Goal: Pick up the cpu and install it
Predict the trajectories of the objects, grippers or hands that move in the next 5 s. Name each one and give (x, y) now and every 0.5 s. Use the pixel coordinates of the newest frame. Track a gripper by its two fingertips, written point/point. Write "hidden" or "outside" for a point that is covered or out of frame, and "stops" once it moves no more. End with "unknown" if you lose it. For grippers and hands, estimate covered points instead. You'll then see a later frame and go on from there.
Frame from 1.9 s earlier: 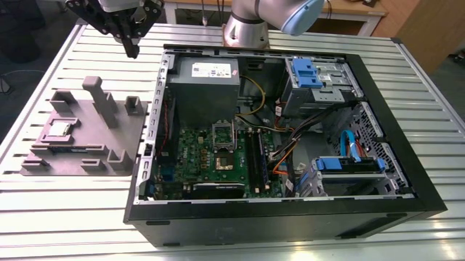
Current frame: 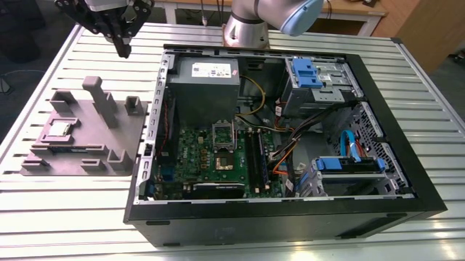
gripper: (128, 60)/(127, 60) (127, 60)/(127, 60) (126, 60)/(126, 60) (125, 60)/(125, 60) (125, 60)/(125, 60) (124, 60)/(124, 60) (118, 60)/(118, 60) (118, 60)/(118, 60) (116, 60)/(116, 60) stops

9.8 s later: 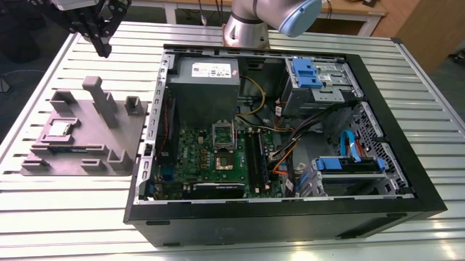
gripper: (108, 60)/(108, 60) (107, 59)/(107, 59) (104, 59)/(104, 59) (101, 59)/(101, 59) (101, 59)/(101, 59) (100, 59)/(100, 59) (99, 59)/(99, 59) (98, 59)/(98, 59) stops

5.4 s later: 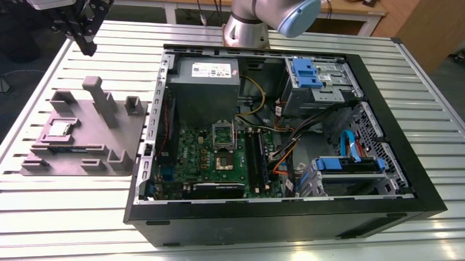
gripper: (93, 59)/(93, 59) (92, 59)/(92, 59) (91, 59)/(91, 59) (91, 59)/(91, 59) (91, 59)/(91, 59) (87, 59)/(87, 59) (81, 59)/(80, 59) (73, 59)/(73, 59) (65, 59)/(64, 59) (57, 59)/(57, 59) (51, 60)/(50, 60)

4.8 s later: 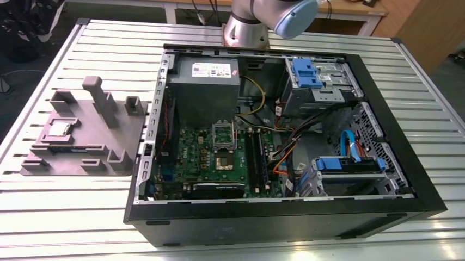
gripper: (53, 60)/(53, 60) (45, 61)/(45, 61) (33, 61)/(33, 61) (25, 61)/(25, 61) (19, 61)/(18, 61) (13, 61)/(13, 61) (11, 61)/(11, 61) (10, 61)/(10, 61) (10, 61)/(10, 61) (14, 61)/(6, 61) (19, 61)/outside

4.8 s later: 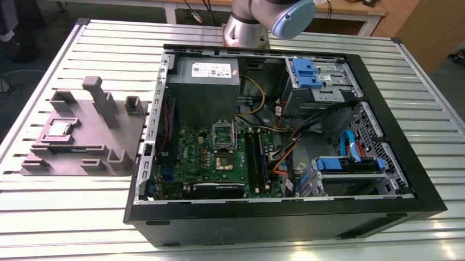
gripper: (17, 61)/(2, 61) (22, 61)/outside (23, 63)/outside (23, 64)/outside (26, 68)/outside (28, 70)/outside (32, 76)/(2, 74) (32, 76)/(2, 74) (33, 78)/(4, 76) (36, 81)/(6, 80) (36, 83)/(7, 82)

